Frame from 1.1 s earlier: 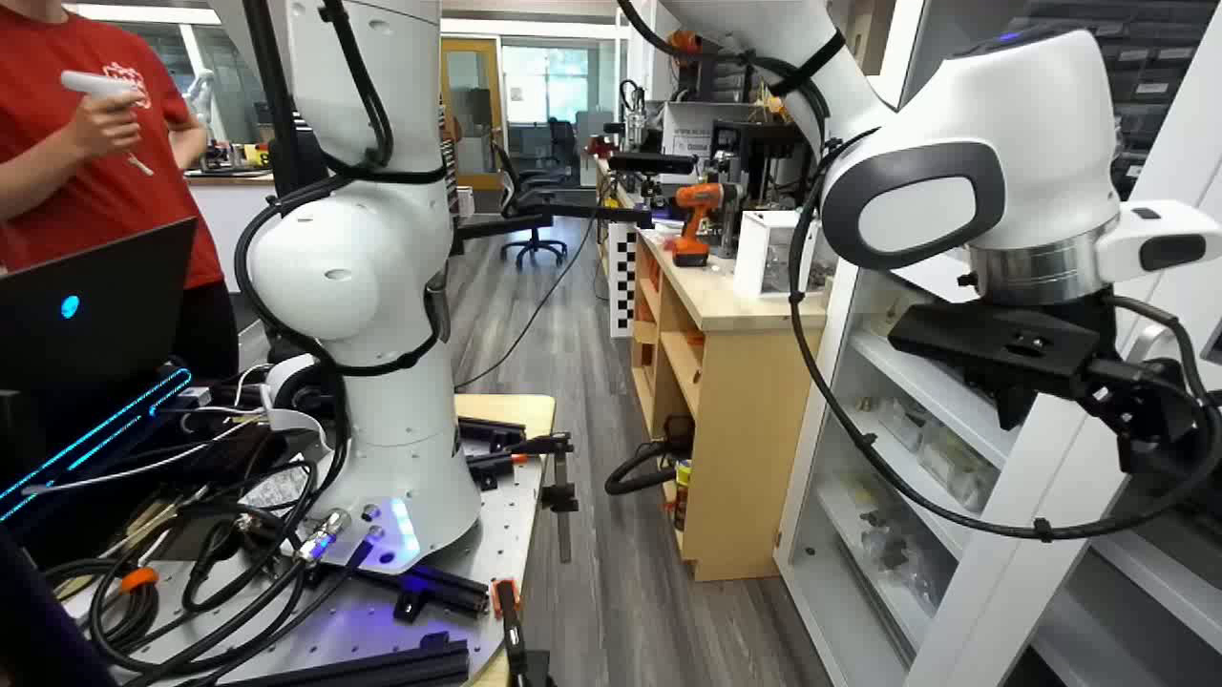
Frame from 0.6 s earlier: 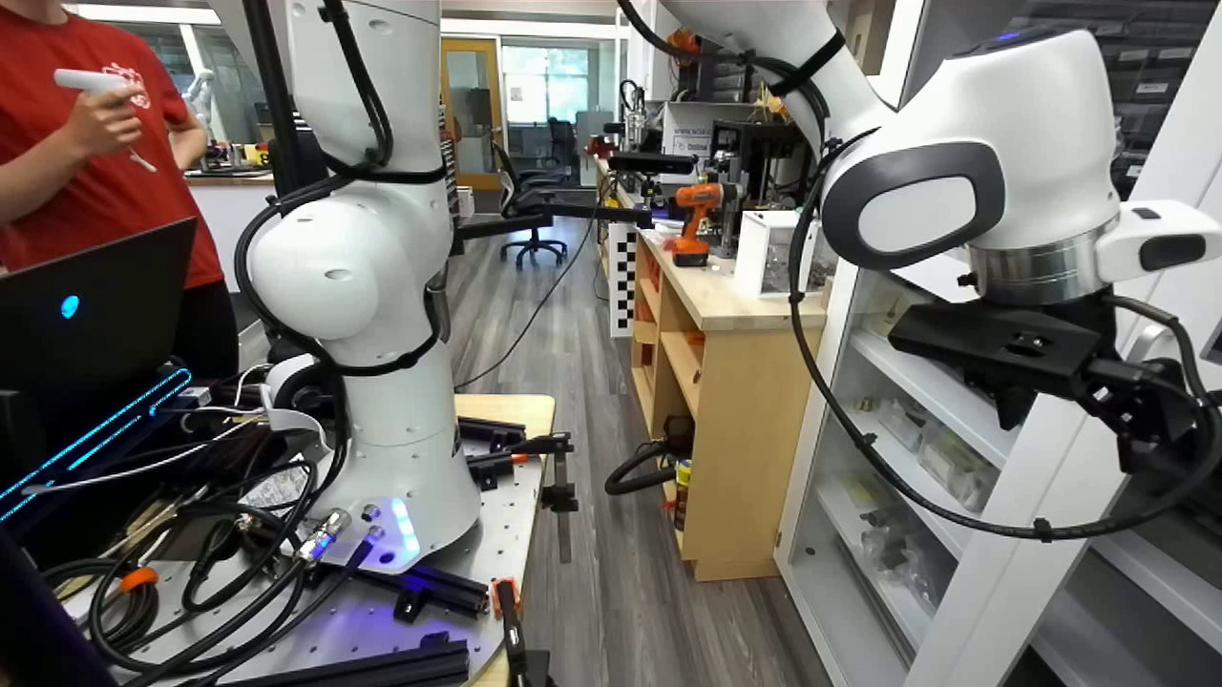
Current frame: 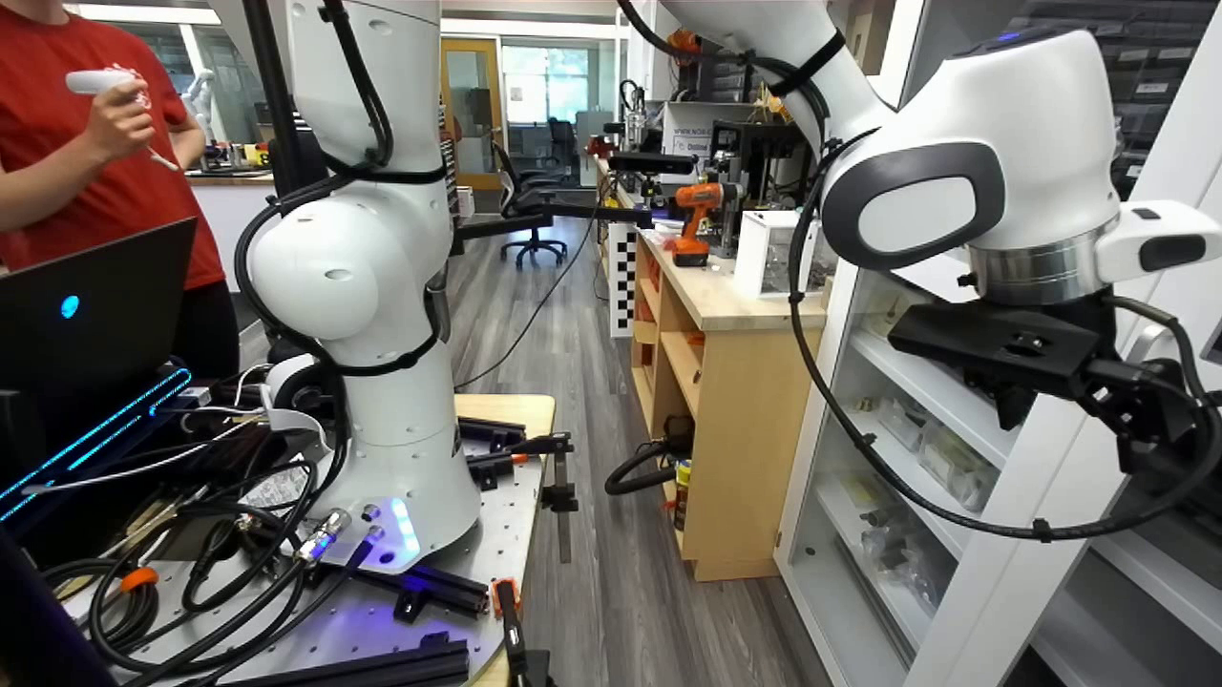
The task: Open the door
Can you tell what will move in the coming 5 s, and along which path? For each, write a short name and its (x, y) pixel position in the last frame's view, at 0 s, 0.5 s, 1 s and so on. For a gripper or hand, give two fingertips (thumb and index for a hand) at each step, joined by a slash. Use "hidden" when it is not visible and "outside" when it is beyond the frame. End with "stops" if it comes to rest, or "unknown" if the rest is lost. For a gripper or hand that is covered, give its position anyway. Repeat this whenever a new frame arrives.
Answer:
white cabinet door with glass panes: (1134, 519) (1134, 519) (1134, 519) (1134, 519) (1134, 519) (1134, 519) (1134, 519) (1134, 519) (1132, 515) (1127, 504) (1120, 487)
human hand on the left: (118, 82)/(145, 84) (136, 75)/(162, 73) (156, 73)/(181, 69) (180, 80)/(203, 74) (204, 86)/(225, 79) (198, 82)/(219, 76) (182, 75)/(205, 70) (163, 71)/(190, 68) (132, 68)/(162, 69) (96, 66)/(127, 69) (54, 63)/(82, 67)
gripper: (1129, 465)/(1017, 428) (1126, 459)/(1022, 419) (1127, 426)/(1031, 390) (1127, 391)/(1038, 356) (1128, 384)/(1045, 349) (1142, 384)/(1066, 354) (1164, 372)/(1124, 358) (1156, 368)/(1141, 362) (1151, 368)/(1136, 362) (1125, 373)/(1111, 366) (1101, 377)/(1086, 371)

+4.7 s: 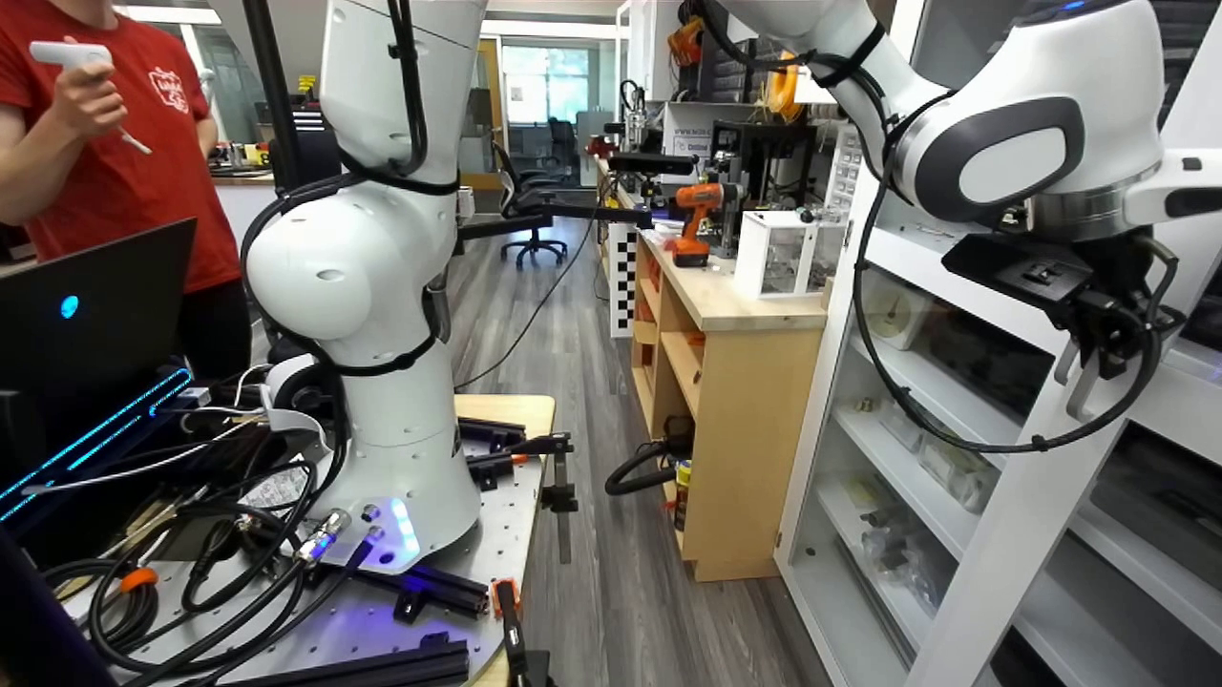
white cabinet door with glass panes: (1125, 498) (1116, 478) (1107, 454) (1094, 429) (1083, 412) (1076, 403) stops
human hand on the left: (78, 65)/(111, 69) (32, 61)/(57, 65) (4, 59)/(25, 63) outside outside outside (4, 46)/(29, 56) (23, 48)/(68, 60) (7, 50)/(44, 62) (14, 42)/(55, 51) (29, 35)/(73, 42)
gripper: (1114, 375)/(1099, 368) (1087, 380)/(1072, 373) (1048, 391)/(1034, 383) (1008, 407)/(994, 398) (993, 441)/(958, 417) (1016, 497)/(931, 434) (1019, 513)/(922, 440) (1019, 499)/(920, 434) (986, 495)/(897, 435) (902, 482)/(846, 424) (840, 434)/(803, 390)

